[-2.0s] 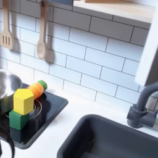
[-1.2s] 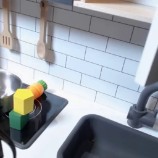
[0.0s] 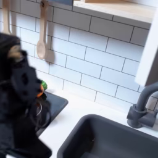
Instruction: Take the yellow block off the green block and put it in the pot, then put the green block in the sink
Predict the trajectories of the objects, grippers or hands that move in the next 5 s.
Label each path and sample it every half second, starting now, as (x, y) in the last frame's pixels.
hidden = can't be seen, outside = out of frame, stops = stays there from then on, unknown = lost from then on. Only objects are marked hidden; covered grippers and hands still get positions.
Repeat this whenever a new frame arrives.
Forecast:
gripper: outside (37, 138) (50, 116) (50, 99) (35, 91) (26, 86) (23, 84) (25, 84) (22, 87) (21, 93) (22, 92)

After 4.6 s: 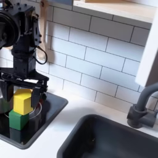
yellow block: (24, 102) (24, 102) (24, 102) (23, 102) (22, 101) (21, 100) (20, 96) (15, 87) (6, 83) (3, 84) (0, 85)
gripper: (21, 93) (23, 91) (23, 95) (22, 99) (21, 99) (21, 99) (23, 93) (16, 82) (5, 79) outside outside

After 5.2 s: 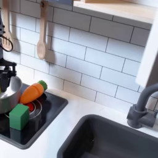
yellow block: (0, 86) hidden hidden hidden (0, 95) (0, 95) (0, 95) (0, 95) (0, 95) (0, 95) hidden
gripper: outside outside outside outside outside outside outside outside outside (15, 83) (19, 93)

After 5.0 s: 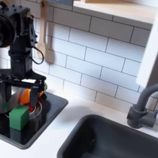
green block: (19, 117) (19, 117) (19, 117) (19, 117) (19, 117) (20, 117) (20, 116) (21, 114) (31, 112) (40, 117) (56, 123)
gripper: (19, 93) (19, 97) (18, 101) (17, 107) (17, 111) (18, 115) (18, 115) (22, 109) (33, 106) (42, 113) (56, 118)

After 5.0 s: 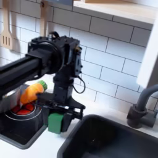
green block: (56, 123) (76, 130) (82, 136) (85, 141) (87, 146) hidden hidden hidden hidden hidden hidden
gripper: (56, 118) (76, 125) (90, 132) (89, 138) (88, 139) (86, 143) (88, 145) (91, 136) (76, 123) (44, 122) (20, 126)

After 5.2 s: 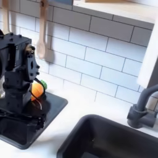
gripper: (16, 127) (8, 134) (7, 145) outside (8, 148) (16, 121) (20, 102) (20, 86) (16, 82) stops

